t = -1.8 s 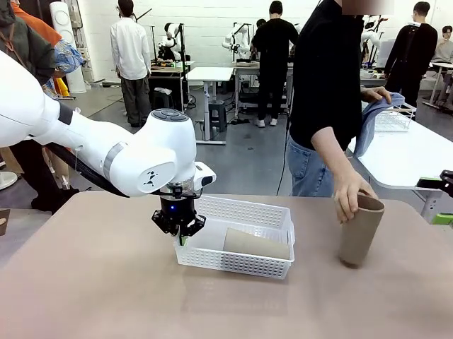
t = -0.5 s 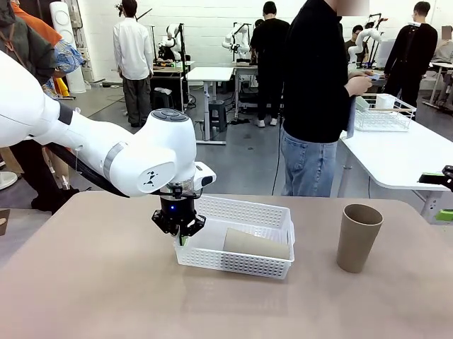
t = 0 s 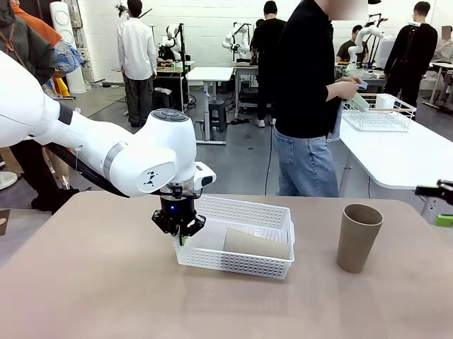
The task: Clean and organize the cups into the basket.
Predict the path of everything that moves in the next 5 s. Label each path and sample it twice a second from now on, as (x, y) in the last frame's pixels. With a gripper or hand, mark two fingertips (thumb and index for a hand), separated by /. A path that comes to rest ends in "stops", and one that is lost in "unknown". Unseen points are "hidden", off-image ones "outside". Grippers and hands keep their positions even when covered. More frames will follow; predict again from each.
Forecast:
blue towel: (340, 110) (343, 113) (362, 114) (367, 111) (365, 106) (364, 100) (372, 109) (374, 103) (379, 95) (388, 93) (383, 94)
hand on the left: (356, 84)/(358, 88) (363, 85)/(365, 90) (383, 85)/(387, 90) (384, 83)/(389, 87) (377, 79)/(381, 84) (370, 74)/(372, 80) (378, 83)/(382, 86) (381, 76)/(390, 80) (383, 71)/(395, 75) (386, 74)/(401, 78) (384, 68)/(394, 80)
hand on the right: (357, 81)/(362, 81) (361, 83)/(367, 82) (374, 82)/(381, 80) outside outside outside (368, 80)/(374, 76) outside outside outside outside
robot's right gripper: (416, 193)/(435, 220) (406, 205)/(421, 228) (387, 219)/(396, 239) (381, 219)/(390, 240) (378, 222)/(387, 243) (364, 230)/(374, 250) (354, 231)/(364, 250) (353, 237)/(365, 255) (339, 238)/(353, 256) (338, 247)/(340, 250) (339, 230)/(354, 247)

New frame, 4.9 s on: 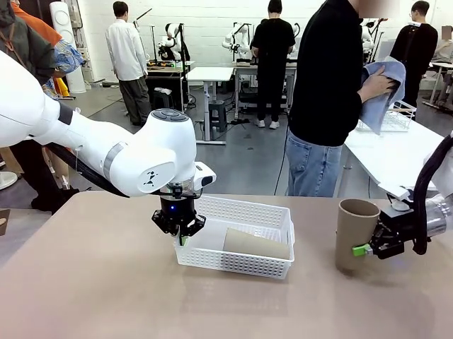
brown cup: (357, 235) (374, 202) (375, 186) (372, 174) (369, 162) (321, 133) (297, 165) (287, 178) (283, 177) (282, 178) (271, 184)
blue towel: (383, 93) (385, 95) (385, 94) (386, 93) (386, 92) (386, 92) (389, 107) (382, 108) (383, 107) (381, 110) (383, 114)
hand on the left: (384, 68)/(394, 80) (387, 69)/(396, 80) (389, 70)/(397, 81) (390, 70)/(397, 82) (391, 71)/(397, 83) outside (389, 81)/(391, 87) (384, 85)/(385, 91) (385, 85)/(386, 91) (386, 85)/(387, 92) (382, 90)/(386, 95)
robot's right gripper: (338, 236)/(352, 252) (350, 206)/(365, 223) (354, 171)/(364, 184) (353, 174)/(363, 186) (348, 170)/(357, 181) (316, 154)/(310, 155) (304, 181)/(295, 189) (297, 189)/(290, 199) (288, 183)/(283, 195) (290, 186)/(284, 198) (278, 193)/(274, 204)

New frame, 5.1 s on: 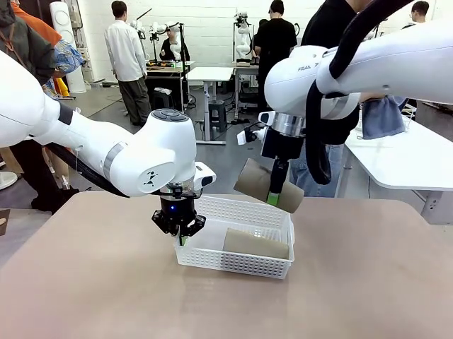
brown cup: (268, 186) (252, 193) (253, 202) (253, 203) (253, 204) (251, 205) (250, 207) (253, 215) (254, 222) stops
blue towel: (384, 115) (377, 115) (374, 116) (371, 116) (368, 117) (364, 119) (362, 121) (362, 121) (363, 121) (365, 119) (367, 118)
robot's right gripper: (274, 193)/(271, 204) (259, 200)/(256, 210) (260, 207)/(257, 216) (259, 209)/(257, 219) (259, 208)/(256, 219) (258, 208)/(256, 219) (255, 211)/(254, 225) (260, 213)/(259, 229) (262, 211)/(262, 229) (272, 193)/(275, 214) (313, 200)/(317, 223)

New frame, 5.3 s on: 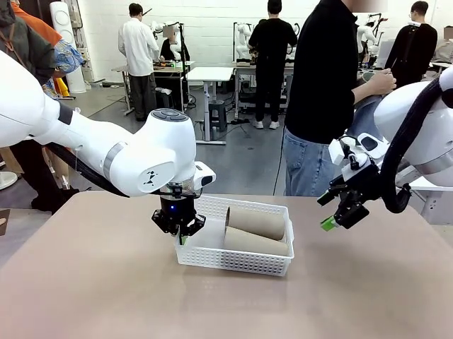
green cup: hidden hidden hidden (378, 133) (364, 196) (344, 229) (340, 235) stops
blue towel: (368, 117) (371, 115) (373, 114) (375, 115) (375, 121) (374, 123) (375, 116) (356, 113) (346, 110) (350, 110) (361, 114)
hand on the left: (390, 70)/(396, 80) (393, 76)/(400, 85) (396, 82)/(404, 90) (391, 112)/(396, 122) (374, 170)/(367, 186) (354, 197)/(331, 209) (389, 145)/(387, 154) (373, 90)/(377, 97) (360, 78)/(365, 83) (367, 77)/(370, 83) (385, 75)/(389, 81)
hand on the right: outside outside outside (378, 89)/(387, 88) (381, 97)/(390, 101) (382, 97)/(392, 101) (379, 91)/(389, 94) (363, 82)/(369, 80) (354, 78)/(360, 76) (357, 78)/(365, 75) (366, 79)/(373, 76)
robot's right gripper: (320, 204)/(323, 227) (320, 203)/(323, 226) (335, 190)/(344, 213) (395, 193)/(415, 214) (403, 210)/(422, 235) (405, 209)/(424, 233) (405, 209)/(424, 233) (405, 209)/(424, 233) (385, 230)/(398, 251) (364, 238)/(374, 258) (355, 239)/(367, 258)

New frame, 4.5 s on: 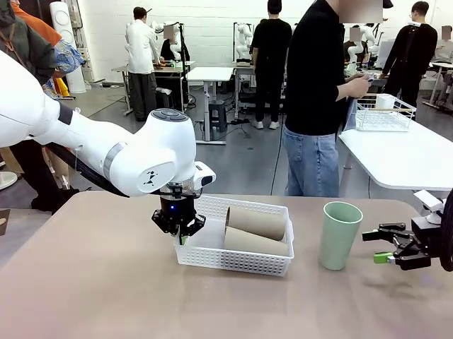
green cup: (340, 235) (338, 235) (337, 236) (335, 236) (332, 237) (331, 237) (333, 237) (379, 219) (418, 187) (414, 185) (381, 176)
blue towel: (350, 110) (361, 114) (373, 118) (390, 118) (430, 103) (406, 132) (391, 150) (395, 150) (394, 150) (398, 150) hidden
hand on the left: (367, 77)/(370, 83) (385, 75)/(389, 81) (404, 73)/(408, 79) (424, 71)/(428, 76) (451, 69)/(452, 73) (430, 122)/(434, 123) (423, 160)/(431, 159) (423, 161)/(430, 157) (405, 148)/(412, 151) (391, 145)/(397, 152) outside
hand on the right: (357, 78)/(365, 75) (366, 79)/(373, 76) (374, 80)/(381, 77) (384, 80)/(391, 76) (406, 71)/(411, 64) outside outside outside outside (375, 134)/(383, 136) outside
robot's right gripper: (364, 238)/(374, 258) (355, 239)/(367, 258) (342, 234)/(354, 253) (337, 237)/(349, 255) (322, 239)/(333, 257) (312, 243)/(319, 256) (316, 241)/(325, 256) (361, 221)/(371, 238) (392, 194)/(402, 208) (390, 194)/(401, 209) (360, 176)/(367, 192)

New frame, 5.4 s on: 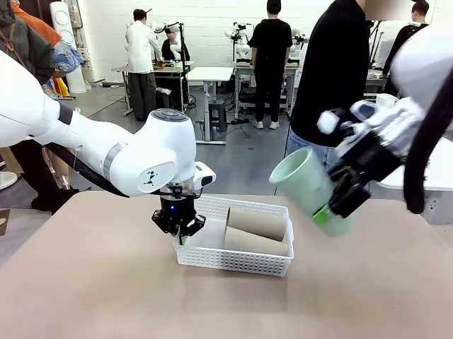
green cup: (313, 191) (289, 205) (275, 207) (271, 209) (270, 211) (268, 210) (264, 208) (260, 206) (257, 218) stops
hand on the left: outside (411, 154)/(423, 159) (377, 155)/(381, 163) (347, 168)/(350, 175) outside outside outside (338, 185)/(348, 188) (333, 190)/(343, 194) (322, 182)/(331, 185) (321, 181)/(331, 184)
robot's right gripper: (314, 201)/(316, 219) (289, 222)/(290, 242) (282, 213)/(283, 229) (280, 215)/(281, 229) (275, 218)/(277, 233) (276, 217)/(278, 232) (273, 216)/(277, 231) (265, 211)/(269, 226) (262, 222)/(267, 235) (262, 219)/(268, 234) (267, 210)/(272, 226)

